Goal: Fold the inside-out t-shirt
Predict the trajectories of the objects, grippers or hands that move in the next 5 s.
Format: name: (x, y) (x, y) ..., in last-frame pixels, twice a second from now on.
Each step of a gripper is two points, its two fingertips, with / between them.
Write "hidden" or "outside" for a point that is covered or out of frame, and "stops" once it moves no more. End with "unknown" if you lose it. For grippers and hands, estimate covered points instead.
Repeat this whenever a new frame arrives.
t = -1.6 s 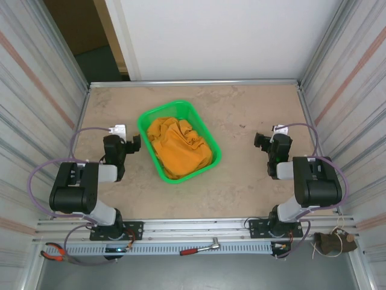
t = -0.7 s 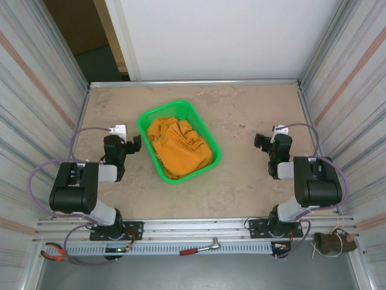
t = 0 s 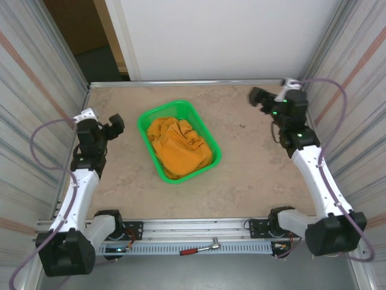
green plastic basket: (179, 141) (176, 140) (184, 136) (238, 117) (277, 106) (279, 105) (287, 103) (294, 103) (298, 103) stops
orange t-shirt: (179, 147) (176, 146) (183, 140) (239, 122) (279, 111) (278, 110) (285, 108) (291, 108) (294, 108) (295, 107) (289, 92)
robot's left gripper: (96, 126)/(116, 117) (90, 101)/(109, 88) (92, 108)/(108, 92) (98, 118)/(114, 103) (122, 134)/(139, 123) (133, 139)/(151, 130) (134, 141)/(151, 132) (133, 146)/(150, 137) (136, 147)/(154, 139) (136, 150)/(153, 142) (136, 150)/(154, 142)
robot's right gripper: (254, 90)/(275, 97) (134, 159)/(154, 153) (129, 141)/(150, 143) (199, 114)/(217, 121) (225, 94)/(243, 101) (217, 101)/(234, 108) (233, 84)/(248, 93) (247, 81)/(261, 91) (265, 66)/(281, 79) (287, 105)/(301, 114) (301, 67)/(301, 68)

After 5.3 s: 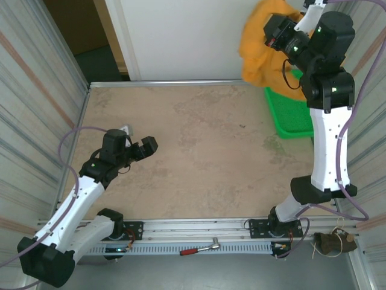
orange t-shirt: (275, 52) (198, 142) (195, 143) (195, 143) (195, 143) (195, 143) (195, 143) (197, 138) (202, 125) (206, 121) (203, 153)
robot's left gripper: (137, 150)/(155, 143) (135, 150)/(153, 143) (135, 156)/(155, 149) (128, 149)/(146, 140) (148, 155)/(168, 153) (151, 194)/(170, 190) (156, 195)/(172, 192) (162, 177)/(162, 177) (114, 92)/(114, 92) (112, 82)/(112, 81) (137, 132)/(148, 124)
robot's right gripper: (270, 19)/(270, 19) (214, 110)/(230, 115) (209, 147)/(225, 148) (186, 163)/(203, 162) (253, 139)/(267, 148) (261, 143)/(271, 152) (259, 145)/(265, 150) (261, 141)/(261, 141) (294, 75)/(294, 75) (306, 69)/(306, 69) (266, 125)/(266, 125)

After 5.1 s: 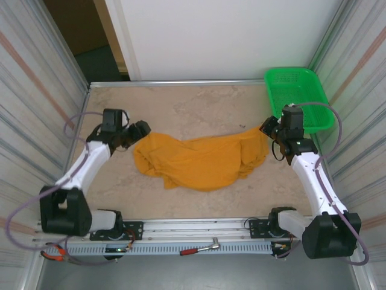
orange t-shirt: (203, 159) (203, 159) (203, 159) (203, 159) (210, 145) (216, 86) (197, 114) (189, 121) (189, 115) (191, 128) (191, 128)
robot's left gripper: (137, 137)/(149, 130) (148, 173)/(159, 168) (154, 168)/(164, 164) (156, 171)/(164, 167) (147, 123)/(148, 123) (95, 54)/(96, 54) (99, 51)/(99, 51) (107, 35)/(107, 35) (117, 94)/(117, 94) (149, 176)/(154, 174) (141, 132)/(157, 125)
robot's right gripper: (267, 123)/(267, 123) (267, 120)/(267, 120) (267, 120)/(267, 120) (266, 120)/(266, 120) (283, 97)/(284, 97) (340, 51)/(340, 51) (303, 40)/(303, 40) (275, 6)/(275, 6) (259, 87)/(259, 87) (254, 157)/(259, 161) (252, 137)/(261, 145)

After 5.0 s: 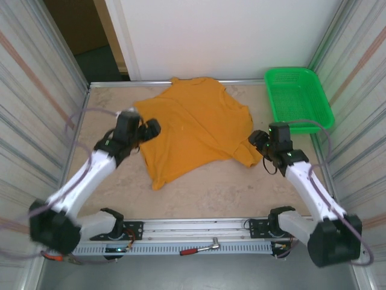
orange t-shirt: (191, 128) (191, 128) (189, 132) (188, 140) (189, 143) (191, 144) stops
robot's left gripper: (140, 133)/(156, 126) (150, 120)/(164, 115) (140, 147)/(154, 139) (163, 183)/(178, 175) (155, 136)/(169, 128) (147, 157)/(161, 149) (160, 167)/(175, 160) (178, 162)/(193, 167) (188, 181)/(197, 189) (194, 183)/(201, 190) (199, 188)/(200, 189)
robot's right gripper: (253, 137)/(261, 145) (231, 139)/(238, 147) (235, 134)/(242, 142) (227, 111)/(234, 119) (225, 117)/(233, 124) (218, 134)/(226, 140) (233, 116)/(240, 123) (237, 131)/(247, 138) (246, 159)/(258, 171) (246, 158)/(257, 171) (244, 158)/(254, 171)

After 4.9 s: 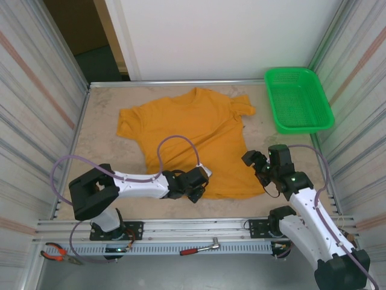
robot's left gripper: (197, 187)/(201, 190) (203, 180)/(204, 181) (200, 169)/(201, 169) (198, 165)/(198, 166) (200, 169)/(200, 169) (189, 174)/(202, 188) (193, 173)/(201, 180) (195, 149)/(195, 149) (199, 148)/(200, 148) (211, 147)/(212, 148) (232, 155)/(233, 156)
robot's right gripper: (244, 158)/(254, 171) (234, 158)/(244, 171) (211, 168)/(222, 184) (210, 162)/(216, 181) (205, 161)/(206, 169) (207, 161)/(207, 161) (210, 159)/(210, 159) (220, 155)/(220, 165) (197, 179)/(197, 180) (198, 157)/(198, 157) (193, 144)/(193, 144)

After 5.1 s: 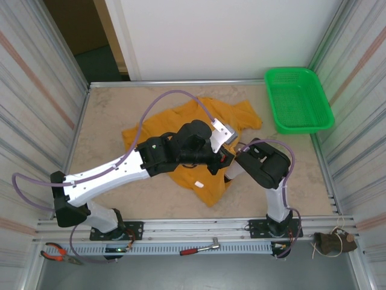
orange t-shirt: (194, 144) (196, 141) (197, 138) (195, 131) (195, 129) (201, 134) (203, 132) (205, 123) (206, 128) (206, 132) (201, 126)
robot's left gripper: (235, 157)/(235, 157) (240, 149)/(240, 149) (241, 141)/(242, 141) (240, 138)/(241, 138) (241, 133)/(241, 133) (248, 138)/(248, 138) (245, 136)/(245, 136) (261, 138)/(261, 139) (268, 158)/(268, 158) (224, 114)/(224, 115) (160, 98)/(160, 98)
robot's right gripper: (193, 142)/(194, 143) (186, 126)/(190, 135) (190, 119)/(194, 130) (185, 109)/(188, 120) (188, 101)/(192, 115) (204, 116)/(207, 131) (198, 107)/(201, 122) (202, 98)/(208, 115) (209, 118)/(210, 120) (201, 123)/(202, 123) (195, 127)/(195, 127)

